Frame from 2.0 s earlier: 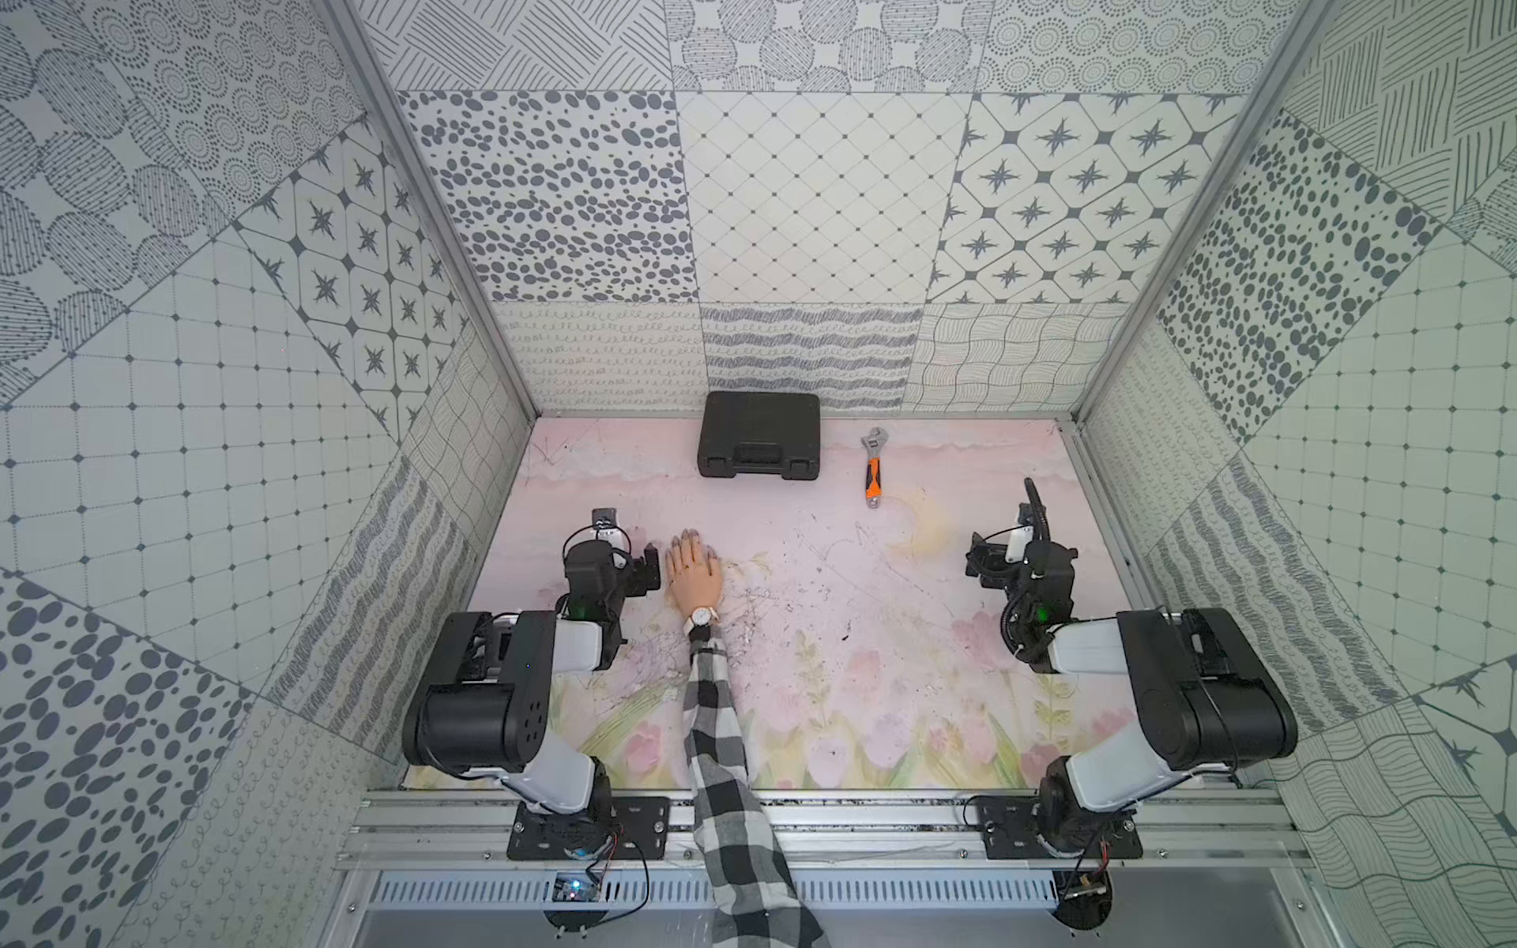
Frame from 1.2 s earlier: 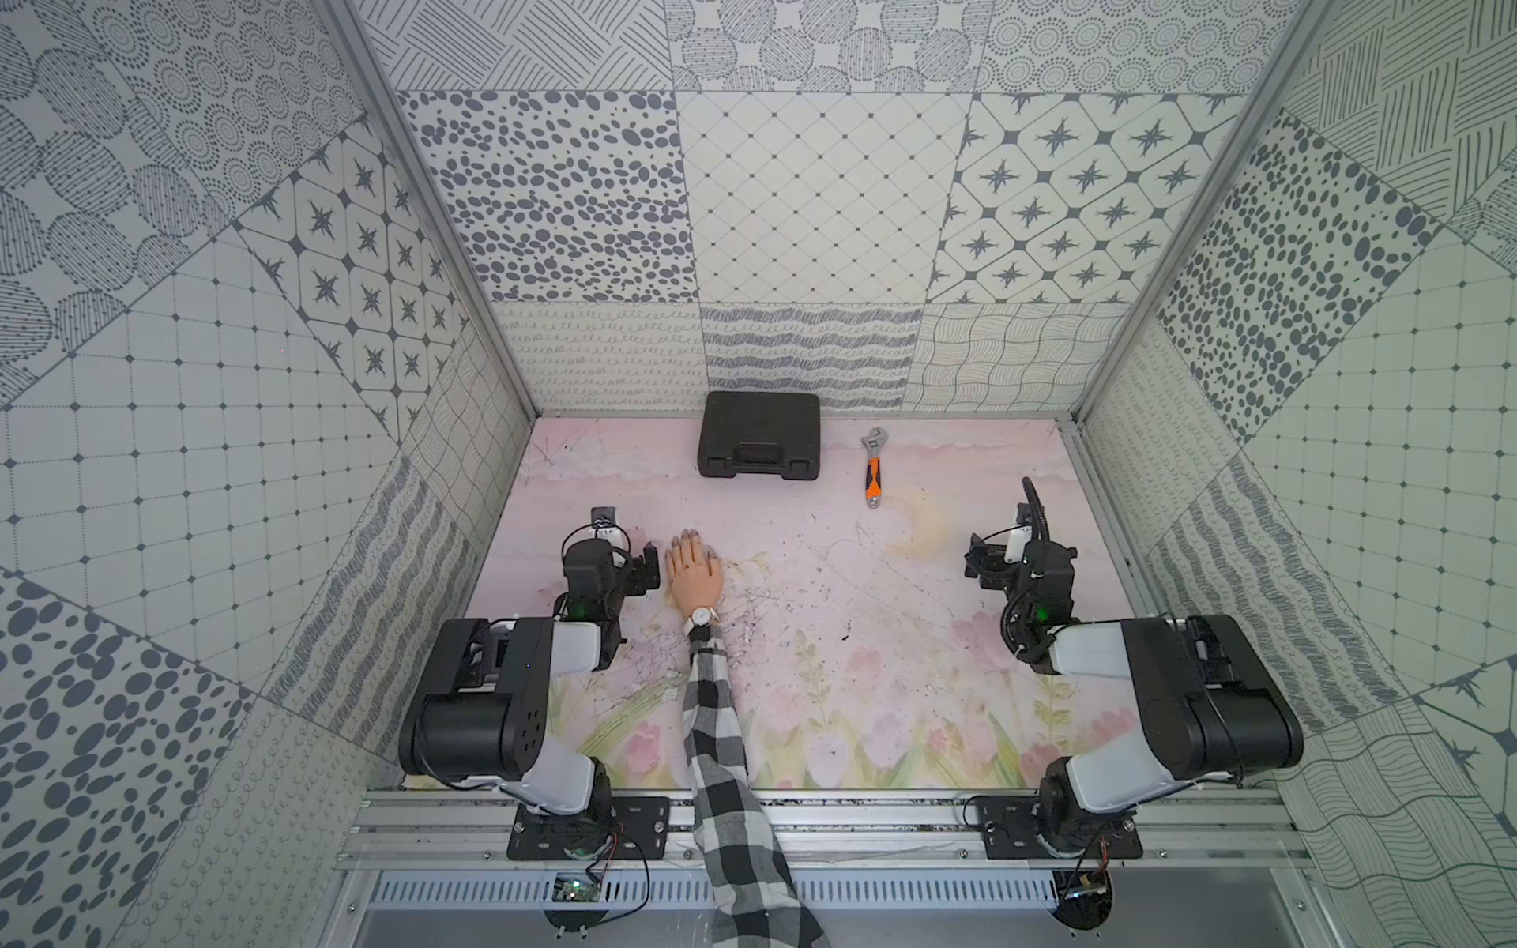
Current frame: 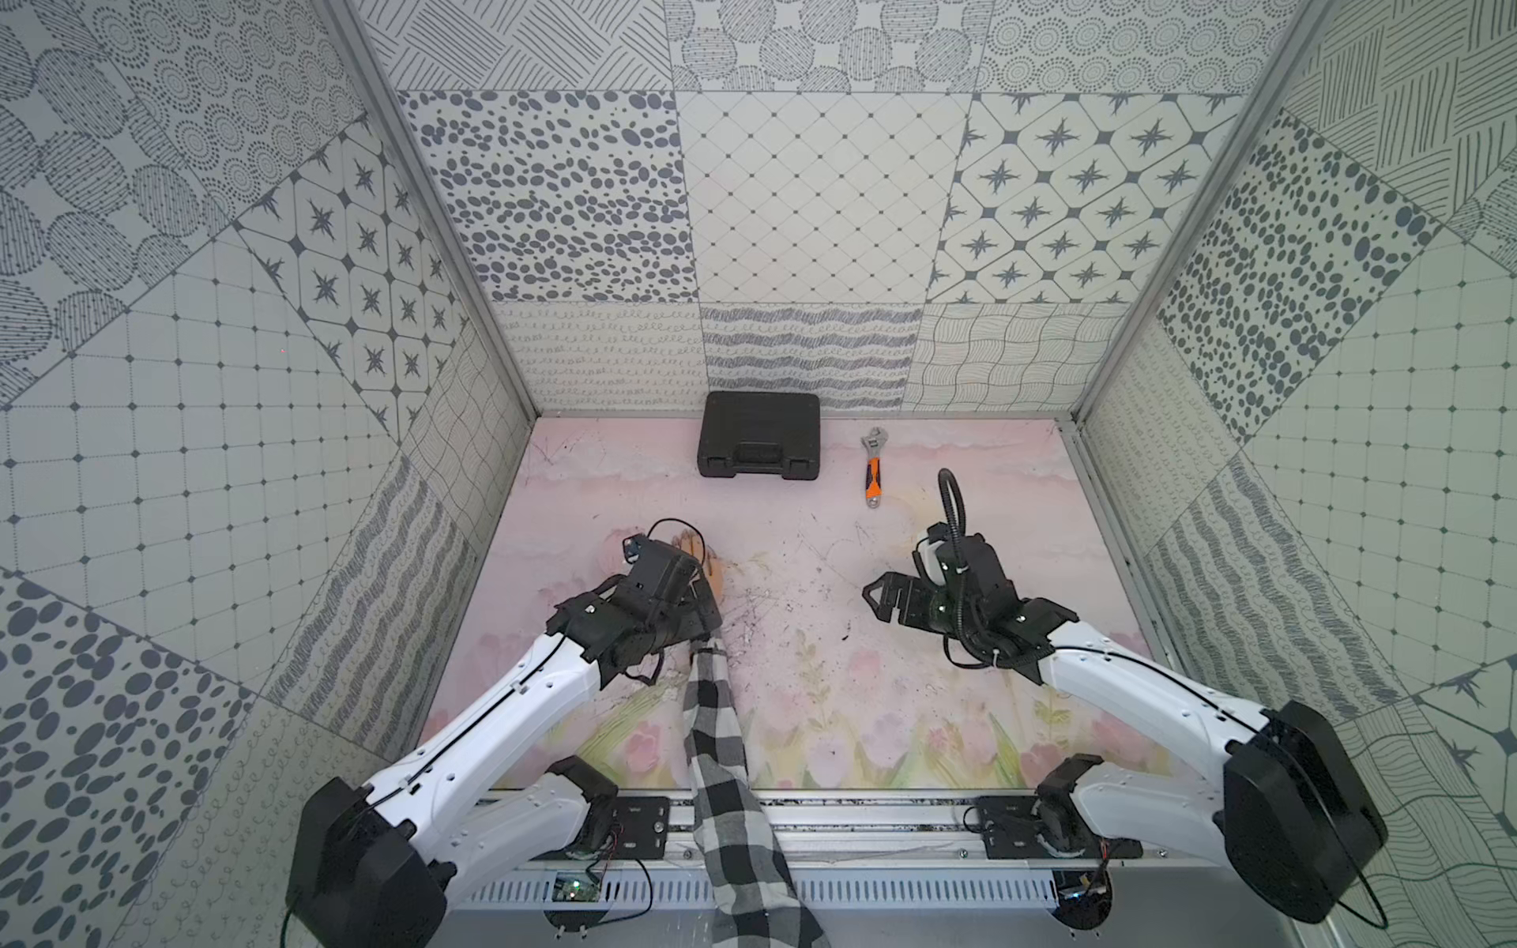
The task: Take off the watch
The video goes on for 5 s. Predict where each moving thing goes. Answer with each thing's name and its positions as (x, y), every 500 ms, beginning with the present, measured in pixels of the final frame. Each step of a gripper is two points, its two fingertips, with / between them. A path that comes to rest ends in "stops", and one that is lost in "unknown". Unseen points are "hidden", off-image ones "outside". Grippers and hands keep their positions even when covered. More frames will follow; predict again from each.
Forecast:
mannequin arm in plaid sleeve: (725, 754) (725, 754) (725, 754) (725, 754) (734, 753) (749, 752) (765, 751) (775, 750) (811, 747) (835, 749) (846, 753)
robot's left gripper: (650, 625)/(709, 602) (665, 674)/(725, 652) (685, 664)/(735, 647) (695, 658)/(728, 648) (715, 649)/(744, 643) (749, 644)/(778, 639) (774, 644)/(804, 641) (783, 642)/(818, 639) (776, 617)/(834, 608) (726, 606)/(782, 588) (714, 609)/(770, 592)
robot's right gripper: (865, 591)/(910, 603) (817, 587)/(859, 599) (818, 583)/(861, 596) (821, 581)/(864, 594) (814, 585)/(853, 599) (797, 583)/(830, 604) (788, 577)/(813, 599) (793, 576)/(799, 583) (834, 572)/(845, 578) (875, 583)/(891, 586) (849, 586)/(864, 585)

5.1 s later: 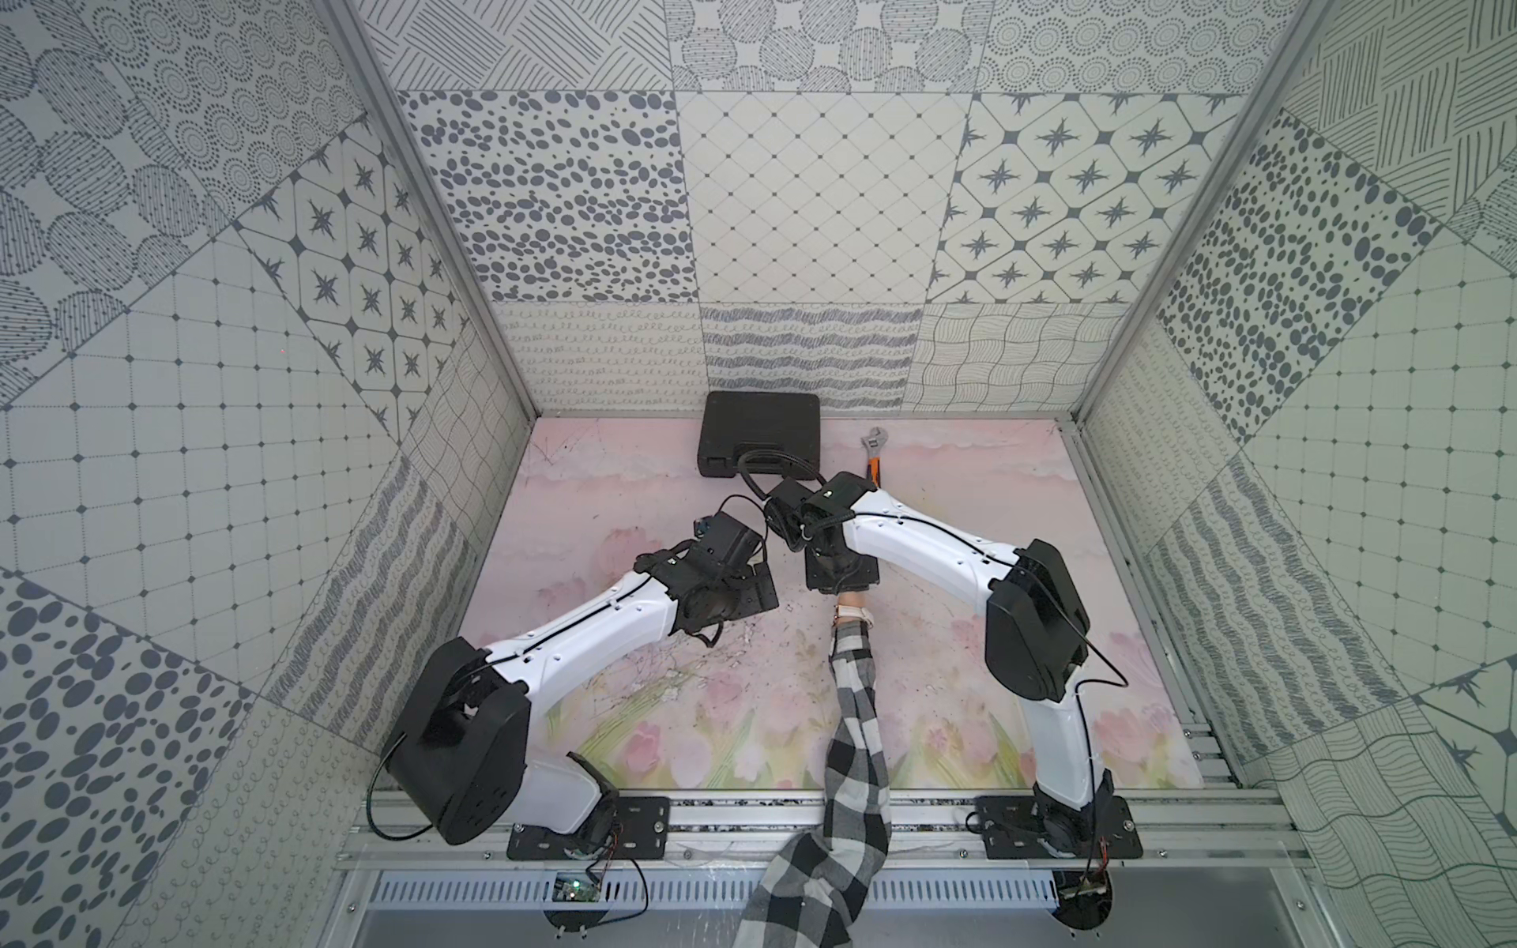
white wristwatch: (851, 614) (838, 616) (823, 621) stops
robot's left gripper: (712, 609)/(768, 591) (687, 611)/(743, 589) (676, 612)/(732, 588) (690, 613)/(746, 592) (717, 613)/(770, 593) (732, 613)/(782, 592) (741, 611)/(790, 589) stops
robot's right gripper: (844, 584)/(859, 583) (809, 580)/(838, 578) (777, 580)/(810, 581) (799, 581)/(838, 588) (835, 582)/(872, 596) (823, 593)/(858, 606) (824, 606)/(859, 620) (816, 606)/(850, 622) (787, 606)/(821, 621) (785, 606)/(819, 621) (808, 601)/(843, 617)

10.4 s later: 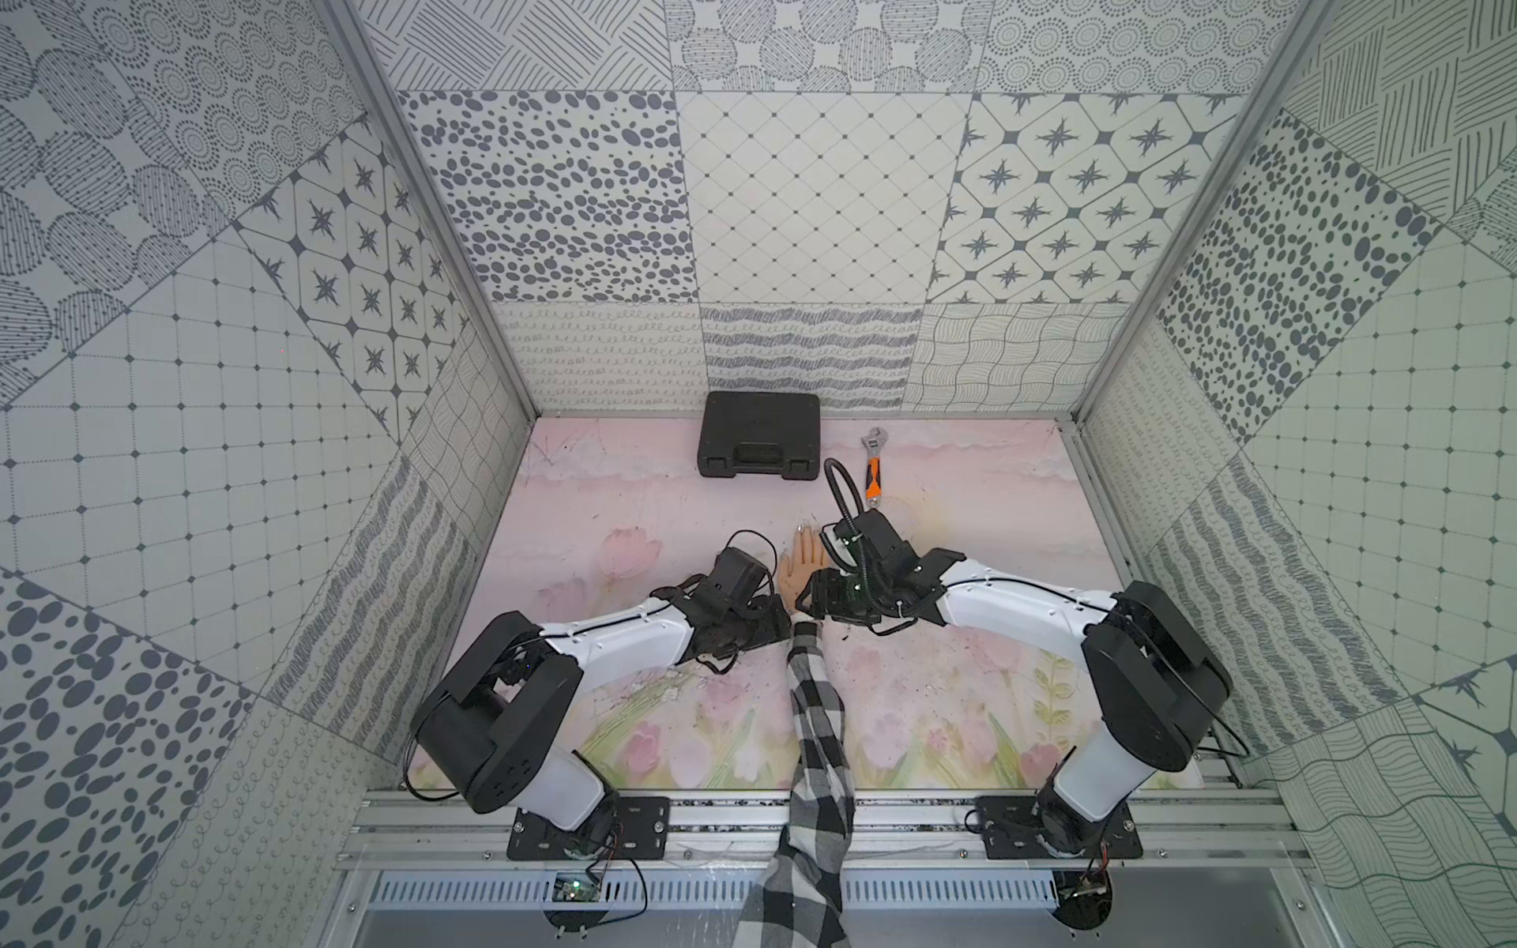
robot's right gripper: (797, 604)/(825, 610) (815, 610)/(825, 613) (813, 596)/(844, 605) (793, 603)/(833, 598) (811, 605)/(832, 599) (817, 598)/(819, 598) (806, 588)/(807, 588) (789, 592)/(790, 592) (783, 592)/(785, 592) (793, 579)/(814, 583) (802, 591)/(842, 593)

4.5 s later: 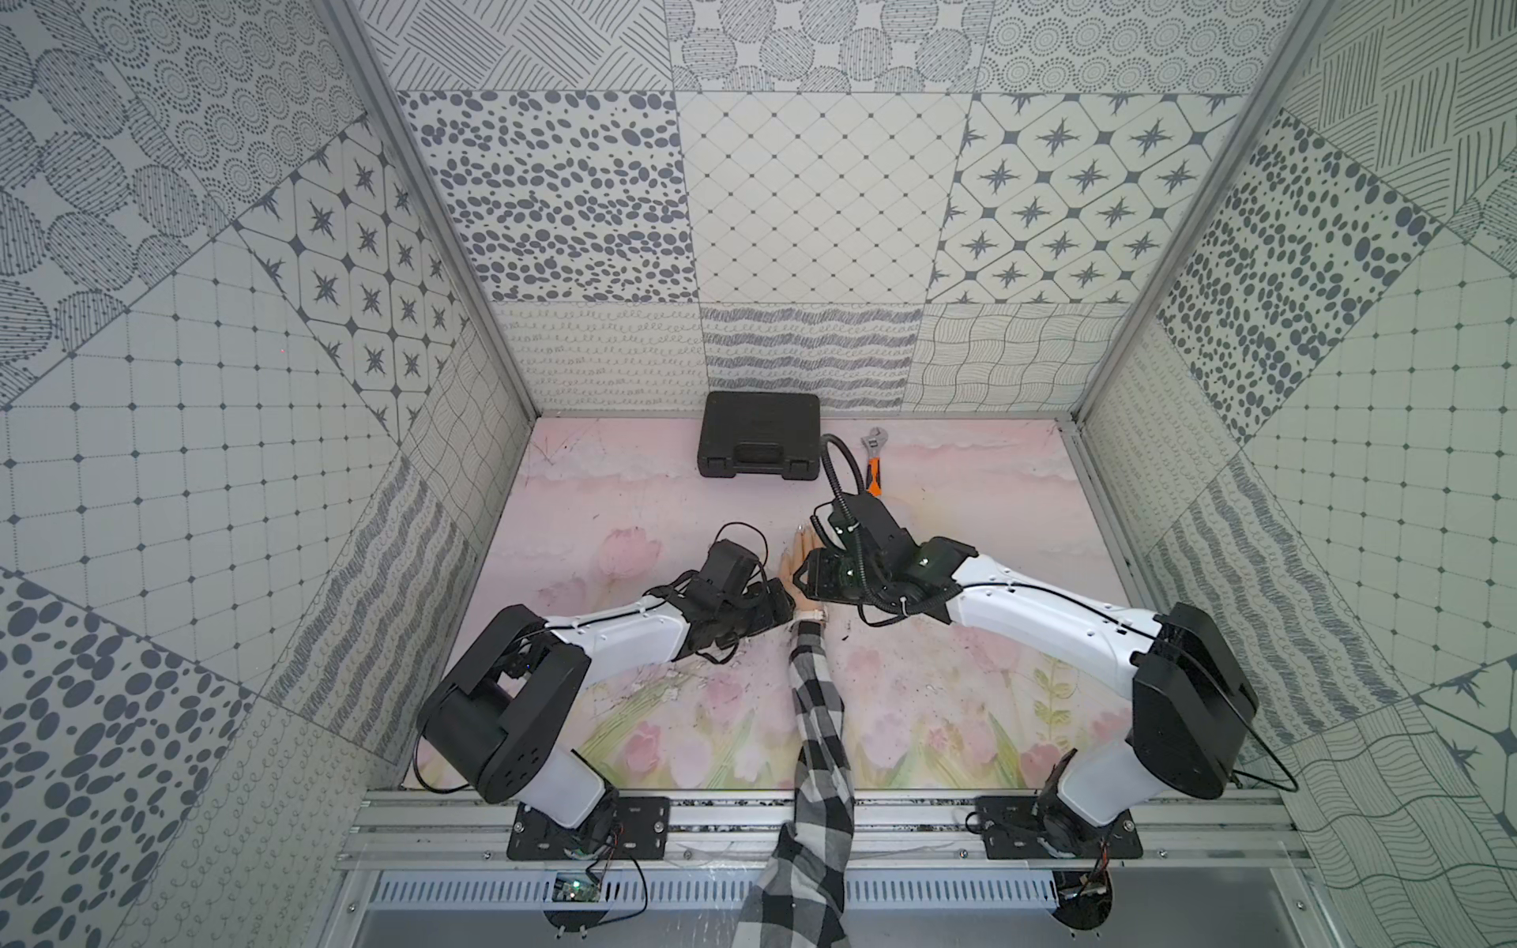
robot's left gripper: (751, 624)/(794, 605) (753, 622)/(795, 603) (753, 622)/(795, 603) (753, 622)/(795, 603) (750, 626)/(794, 606) (760, 622)/(805, 603) (770, 627)/(814, 610) (780, 629)/(818, 615) (797, 623)/(827, 612) (802, 618)/(831, 607) (781, 615)/(823, 598)
robot's right gripper: (794, 578)/(817, 582) (804, 590)/(845, 593) (832, 600)/(859, 606) (833, 606)/(834, 606) (812, 595)/(814, 595) (814, 596)/(815, 596) (814, 595)/(815, 596) (820, 597)/(821, 597) (849, 608)/(850, 609) (843, 627)/(844, 628) (836, 598)/(838, 599)

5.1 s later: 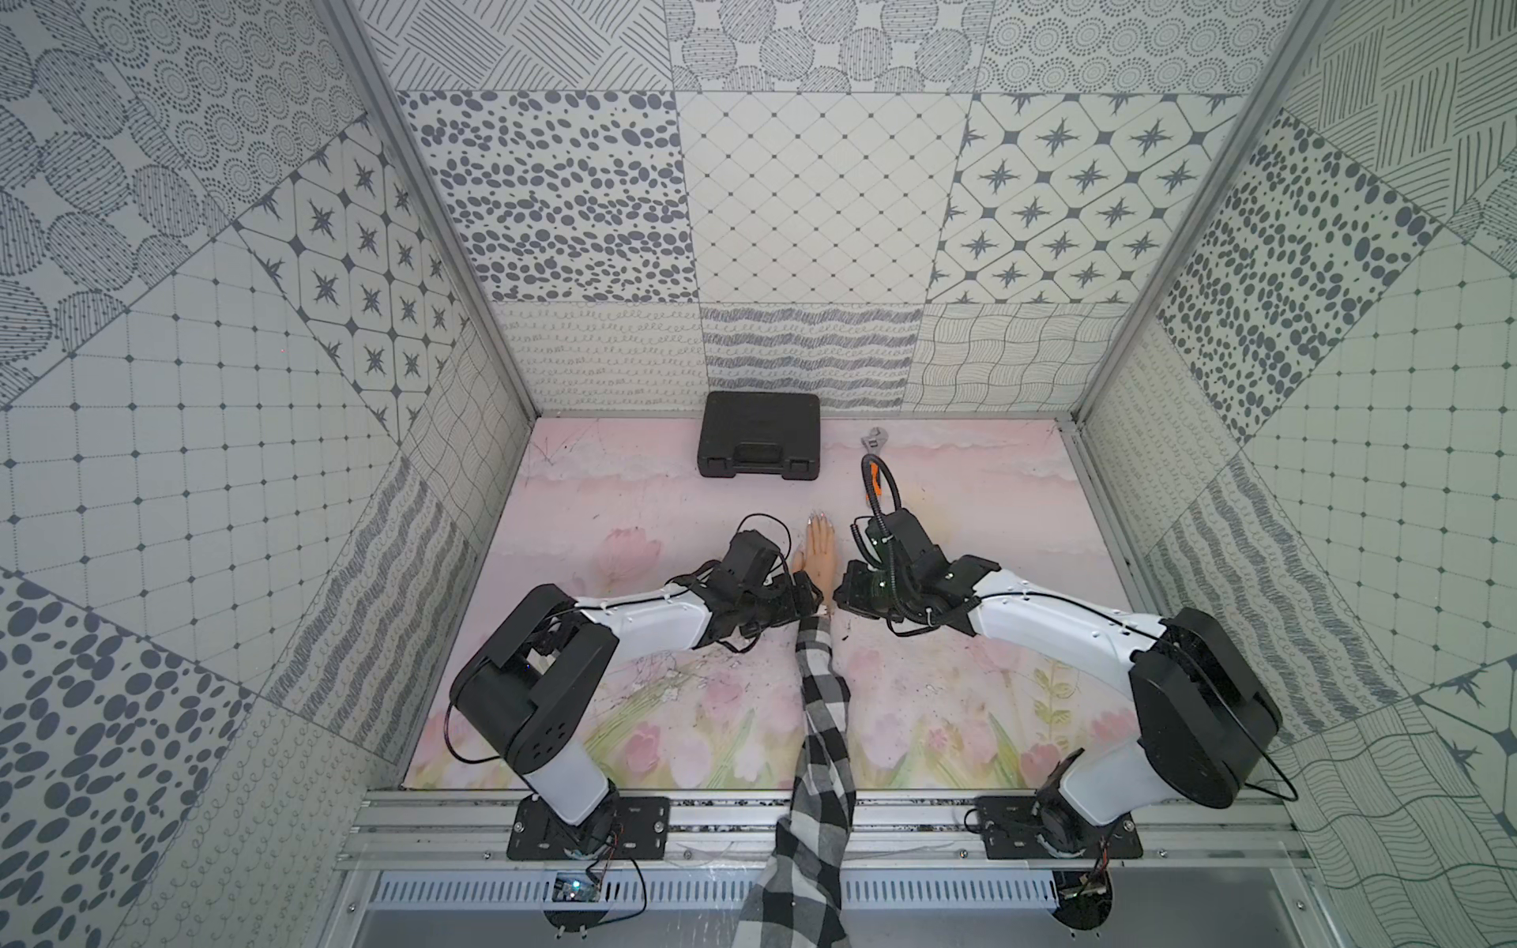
robot's left gripper: (778, 615)/(821, 598) (762, 624)/(807, 607) (761, 616)/(808, 600) (770, 623)/(815, 609) (785, 623)/(820, 613) (795, 625)/(829, 615) (799, 628)/(830, 619) (799, 624)/(834, 612) (760, 631)/(808, 617) (761, 664)/(801, 656) (784, 654)/(823, 646)
robot's right gripper: (835, 594)/(837, 595) (825, 594)/(826, 595) (820, 592)/(821, 593) (819, 592)/(821, 593) (830, 594)/(831, 595) (854, 608)/(855, 609) (854, 624)/(855, 625) (848, 622)/(850, 622) (839, 603)/(840, 603) (827, 595)/(828, 595) (811, 612)/(812, 613)

